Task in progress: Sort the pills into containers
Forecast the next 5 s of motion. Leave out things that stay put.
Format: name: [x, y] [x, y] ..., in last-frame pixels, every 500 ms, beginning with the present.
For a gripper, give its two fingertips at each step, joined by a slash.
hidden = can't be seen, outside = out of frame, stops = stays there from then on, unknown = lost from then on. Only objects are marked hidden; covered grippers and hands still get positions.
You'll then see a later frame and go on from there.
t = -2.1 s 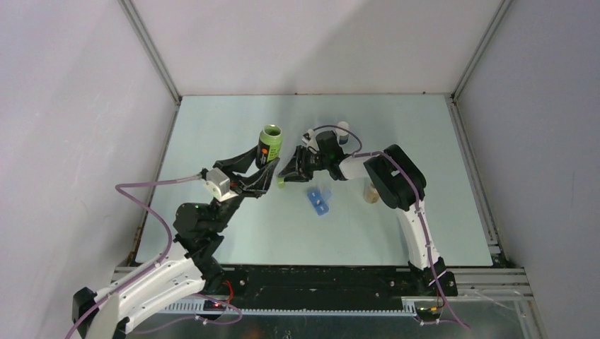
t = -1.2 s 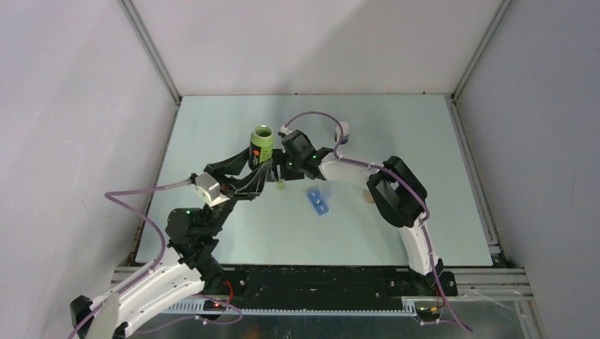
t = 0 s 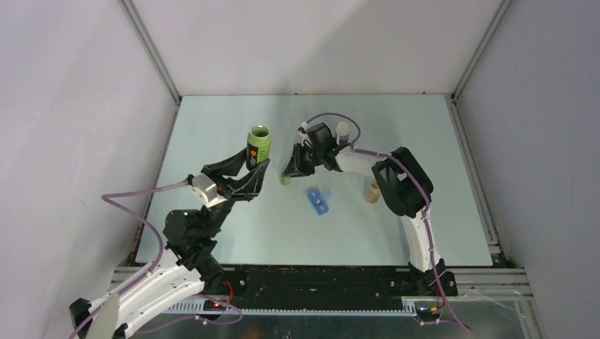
green pill bottle: [259, 148] [259, 148] [260, 148] [260, 148] [260, 148] [277, 149] [295, 156] [305, 166] [309, 170] [312, 172] [312, 176]
green bottle cap: [286, 179] [293, 179] [293, 179] [293, 179] [293, 179] [330, 149] [340, 149] [332, 154] [329, 158] [329, 163] [329, 166]
robot's left gripper: [254, 147]/[268, 157] [255, 147]/[268, 157] [255, 147]/[269, 157] [255, 147]/[269, 157] [256, 147]/[269, 157] [271, 148]/[284, 157] [292, 153]/[302, 166] [301, 163]/[308, 179] [306, 165]/[312, 180] [308, 168]/[313, 184] [309, 171]/[314, 187]
robot's right gripper: [284, 175]/[286, 176] [291, 176]/[301, 178] [281, 174]/[302, 170] [284, 183]/[302, 175] [292, 180]/[304, 176] [325, 149]/[337, 148] [339, 152]/[349, 148] [331, 160]/[337, 155] [329, 163]/[334, 158] [328, 169]/[333, 163] [327, 174]/[333, 167]

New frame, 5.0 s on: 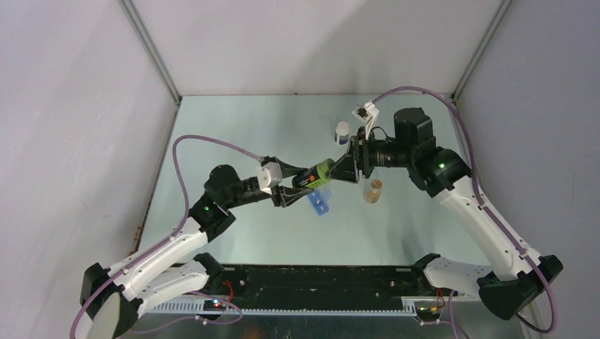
green pill bottle: [312, 176] [311, 175] [309, 173] [308, 172] [308, 172] [307, 172] [305, 171] [302, 165] [302, 163] [305, 167] [306, 170]
green bottle cap: [329, 167] [326, 165] [324, 163] [323, 162] [322, 161] [321, 161] [319, 159] [314, 153] [314, 151] [318, 156] [320, 159]
robot's left gripper: [309, 171]/[314, 187] [309, 172]/[314, 187] [307, 171]/[313, 185] [306, 171]/[312, 185] [306, 170]/[312, 184] [303, 170]/[310, 184] [301, 167]/[308, 181] [297, 163]/[305, 176] [296, 161]/[304, 175] [300, 166]/[308, 180] [302, 167]/[309, 182]
robot's right gripper: [327, 174]/[333, 167] [324, 173]/[330, 165] [319, 167]/[328, 164] [317, 166]/[328, 165] [317, 165]/[328, 164] [315, 163]/[327, 163] [312, 159]/[326, 159] [307, 158]/[327, 157] [314, 163]/[332, 151] [321, 159]/[335, 144] [316, 161]/[328, 146]

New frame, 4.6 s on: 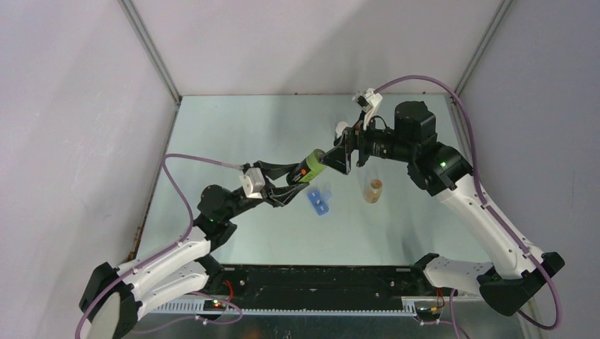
green pill bottle: [306, 169] [307, 170] [307, 170] [307, 170] [308, 171] [311, 175] [313, 178] [314, 181] [313, 180] [312, 178] [311, 175]
green bottle cap: [319, 157] [321, 159] [320, 159] [320, 159] [322, 160] [324, 164] [327, 169] [329, 172] [327, 171] [325, 168] [322, 164]
robot's left gripper: [301, 167]/[308, 181] [303, 168]/[310, 183] [304, 168]/[310, 182] [303, 166]/[310, 181] [304, 168]/[311, 182] [306, 171]/[312, 187] [309, 175]/[313, 191] [310, 178]/[313, 194] [311, 178]/[314, 195] [311, 176]/[315, 192] [306, 170]/[313, 184]
robot's right gripper: [320, 158]/[334, 143] [315, 162]/[326, 149] [313, 161]/[321, 156] [303, 157]/[322, 157] [316, 166]/[332, 152] [320, 175]/[331, 155] [324, 184]/[330, 162] [324, 187]/[330, 163] [325, 185]/[329, 166] [319, 178]/[323, 166] [311, 164]/[321, 160]

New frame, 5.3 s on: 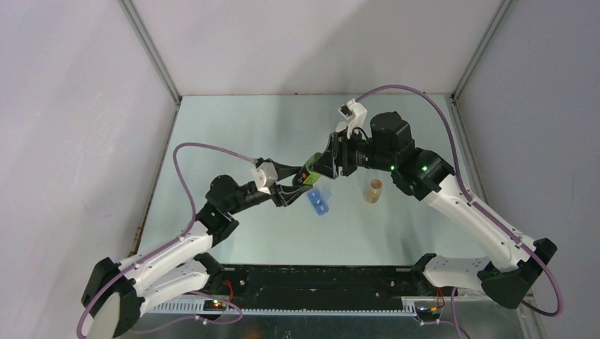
green pill bottle: [309, 172] [309, 174] [309, 175] [313, 179] [315, 182] [314, 182] [312, 177] [315, 181] [317, 185] [313, 183] [308, 178]
green bottle cap: [321, 161] [321, 164] [320, 165] [323, 169] [325, 174] [324, 174] [321, 167] [325, 171] [327, 177] [322, 174] [316, 166]
robot's left gripper: [306, 170]/[312, 184] [307, 173]/[313, 187] [307, 171]/[313, 185] [310, 174]/[315, 189] [314, 182]/[317, 198] [312, 182]/[316, 197] [308, 172]/[314, 186] [312, 177]/[316, 192] [316, 185]/[318, 200] [312, 182]/[316, 197] [304, 175]/[310, 188]
robot's right gripper: [311, 167]/[321, 161] [312, 173]/[322, 164] [306, 178]/[326, 164] [320, 185]/[333, 162] [324, 187]/[332, 166] [319, 183]/[326, 172] [307, 169]/[331, 161] [327, 185]/[338, 164] [324, 190]/[331, 173] [312, 184]/[321, 173] [304, 171]/[318, 166]

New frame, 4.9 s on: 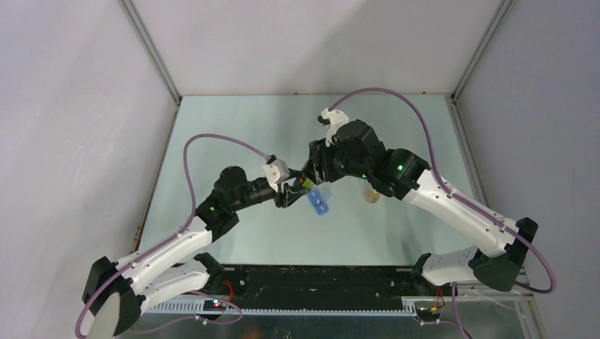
green pill bottle: [307, 178] [308, 175] [317, 186] [317, 194] [313, 185] [310, 181] [318, 189] [320, 194] [319, 190] [314, 185] [319, 192]
green bottle cap: [316, 167] [315, 165] [323, 179] [324, 186] [322, 176] [320, 172] [326, 182] [326, 189] [327, 185] [323, 178] [328, 185]
robot's left gripper: [305, 175]/[311, 188] [305, 172]/[312, 185] [315, 184]/[317, 199] [318, 192]/[319, 207] [314, 182]/[318, 197] [310, 177]/[316, 190] [316, 186]/[318, 201] [319, 194]/[320, 208] [316, 189]/[318, 203] [314, 180]/[318, 195] [318, 191]/[320, 206]
robot's right gripper: [305, 172]/[318, 166] [308, 171]/[332, 159] [324, 188]/[337, 165] [320, 196]/[326, 179] [315, 182]/[325, 171] [310, 171]/[336, 161] [325, 196]/[336, 168] [324, 197]/[332, 173] [313, 177]/[314, 175] [310, 169]/[331, 156] [326, 199]/[336, 174]

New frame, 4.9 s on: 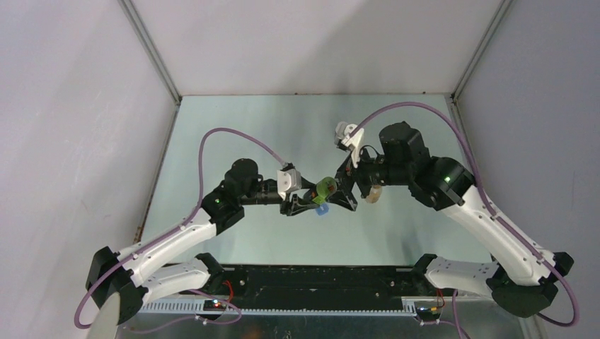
green pill bottle: [320, 192] [317, 189] [315, 181] [315, 181] [316, 190] [316, 191] [315, 181] [316, 183] [317, 190] [318, 192] [317, 186]
green bottle cap: [328, 185] [325, 182] [324, 173] [324, 173] [325, 183] [325, 184] [323, 173] [324, 175] [326, 183] [326, 186] [325, 179]
robot's left gripper: [318, 189]/[320, 204] [318, 191]/[320, 206] [312, 176]/[318, 189] [312, 177]/[318, 190] [316, 191]/[319, 205] [317, 193]/[319, 207] [307, 177]/[314, 190] [311, 178]/[317, 191] [315, 191]/[318, 205] [314, 187]/[318, 201] [312, 182]/[316, 196]
robot's right gripper: [326, 198]/[337, 172] [325, 194]/[332, 182] [315, 170]/[332, 168] [319, 173]/[340, 164] [324, 193]/[335, 173] [326, 194]/[332, 183] [315, 169]/[328, 169] [322, 177]/[341, 165] [321, 195]/[330, 177] [318, 185]/[327, 177] [309, 172]/[332, 167]

